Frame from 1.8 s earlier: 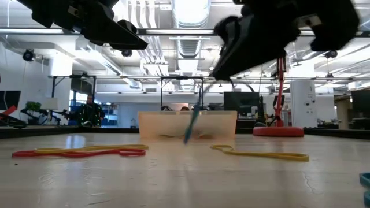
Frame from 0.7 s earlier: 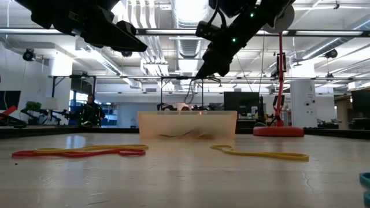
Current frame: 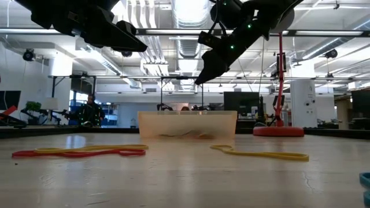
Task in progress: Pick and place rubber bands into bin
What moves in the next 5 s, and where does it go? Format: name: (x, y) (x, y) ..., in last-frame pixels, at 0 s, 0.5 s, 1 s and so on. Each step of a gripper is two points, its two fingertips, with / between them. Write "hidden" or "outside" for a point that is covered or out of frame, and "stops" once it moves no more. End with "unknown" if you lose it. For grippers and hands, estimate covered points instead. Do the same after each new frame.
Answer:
yellow rubber band: (91, 148) (91, 148) (91, 148) (91, 148) (89, 149) (87, 149) (108, 143) (112, 145) (121, 141) (141, 125) (163, 112)
robot's left gripper: (146, 48)/(137, 45) (140, 59)/(131, 55) (123, 107)/(108, 104) (115, 128)/(100, 126) (102, 143)/(83, 143) (99, 149)/(78, 150) (124, 178)/(107, 183) (130, 174)/(128, 175) (142, 150)/(142, 150) (155, 97)/(155, 97) (168, 76)/(168, 76)
robot's right gripper: (196, 84)/(197, 84) (195, 87)/(195, 88) (213, 71)/(206, 75) (230, 71)/(222, 75) (242, 79)/(234, 82) (237, 81)/(232, 83) (237, 82)/(232, 84) (239, 83)/(234, 84) (239, 82)/(234, 84) (240, 84)/(235, 86) (240, 85)/(236, 87)

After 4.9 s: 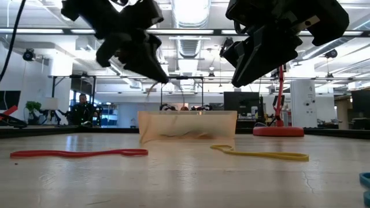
yellow rubber band: (162, 113) (166, 107) (170, 102) (175, 107) (182, 130) (184, 134) stops
robot's left gripper: (165, 81)/(165, 81) (181, 57)/(181, 57) (180, 59)/(180, 59) (180, 77)/(180, 77) (181, 84)/(181, 87) (157, 76)/(156, 78) (143, 59)/(142, 59) (133, 54)/(132, 53) stops
robot's right gripper: (240, 85)/(236, 86) (239, 86)/(235, 87) (239, 87)/(235, 87) (241, 89)/(237, 89) (241, 90)/(237, 90) (229, 94)/(225, 95) (216, 107)/(209, 109) (210, 134)/(204, 134) (223, 158)/(216, 159) (254, 161)/(240, 163) (271, 173)/(251, 167)

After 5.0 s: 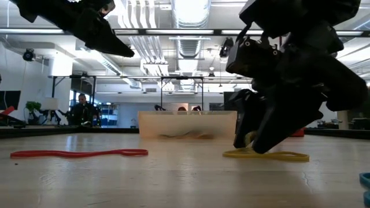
yellow rubber band: (264, 152) (267, 154) (270, 153) (272, 152) (273, 144) (253, 107) (215, 68) (201, 82) (201, 94) (199, 119) (198, 134)
robot's left gripper: (133, 54)/(132, 53) (133, 54)/(132, 53) (133, 54)/(132, 53) (133, 54)/(132, 53) (133, 54)/(132, 53) (133, 55)/(132, 54) (133, 57)/(133, 56) (133, 57)/(133, 56) (133, 57)/(133, 56) (133, 57)/(133, 56) (135, 64)/(134, 64)
robot's right gripper: (271, 173)/(251, 167) (281, 176)/(259, 170) (283, 178)/(264, 170) (285, 179)/(273, 173) (279, 169)/(278, 169) (244, 90)/(244, 89) (205, 38)/(204, 38) (204, 67)/(204, 67) (200, 73)/(200, 73) (199, 85)/(200, 84) (197, 88)/(200, 87)

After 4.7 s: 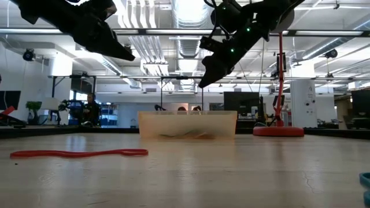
red rubber band: (79, 153) (79, 153) (79, 153) (79, 153) (80, 153) (80, 154) (76, 154) (68, 156) (65, 156) (76, 154) (88, 151)
robot's left gripper: (134, 58)/(133, 57) (136, 70)/(135, 71) (149, 74)/(145, 76) (139, 101)/(127, 98) (139, 135)/(125, 132) (136, 150)/(120, 148) (101, 158)/(78, 155) (97, 167)/(74, 169) (102, 171)/(83, 176) (122, 161)/(114, 166) (145, 139)/(144, 142)
robot's right gripper: (200, 87)/(202, 86) (200, 88)/(200, 90) (226, 78)/(218, 85) (263, 87)/(251, 93) (274, 111)/(264, 114) (272, 110)/(263, 113) (268, 111)/(261, 113) (264, 109)/(259, 111) (261, 109)/(257, 110) stops

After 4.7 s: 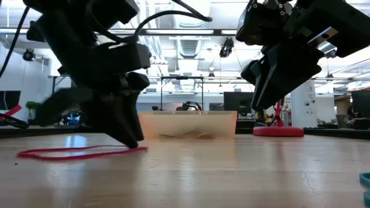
red rubber band: (81, 153) (93, 150) (106, 148) (113, 147) (113, 147) (118, 145) (126, 142) (127, 143) stops
robot's left gripper: (135, 151)/(131, 155) (146, 136)/(146, 137) (135, 142)/(134, 142) (133, 139)/(119, 143) (119, 139)/(99, 141) (129, 150)/(113, 158) (135, 148)/(123, 155) (130, 156)/(117, 162) (122, 172)/(111, 176) (116, 172)/(116, 172) (140, 105)/(140, 105)
robot's right gripper: (261, 109)/(256, 110) (260, 108)/(256, 110) (261, 110)/(257, 111) (262, 111)/(258, 113) (260, 112)/(256, 113) (261, 114)/(257, 115) stops

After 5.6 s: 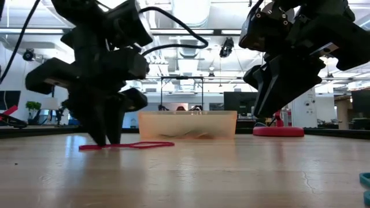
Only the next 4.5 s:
red rubber band: (126, 146) (119, 145) (118, 146) (122, 145) (131, 144) (138, 144) (138, 144) (138, 144) (137, 144) (134, 144)
robot's left gripper: (115, 141)/(106, 140) (100, 145)/(76, 142) (92, 182)/(64, 184) (128, 167)/(109, 176) (144, 159)/(132, 168) (140, 170)/(129, 174) (137, 173)/(126, 177) (135, 174)/(125, 178) (131, 176)/(120, 180) (116, 179)/(102, 181)

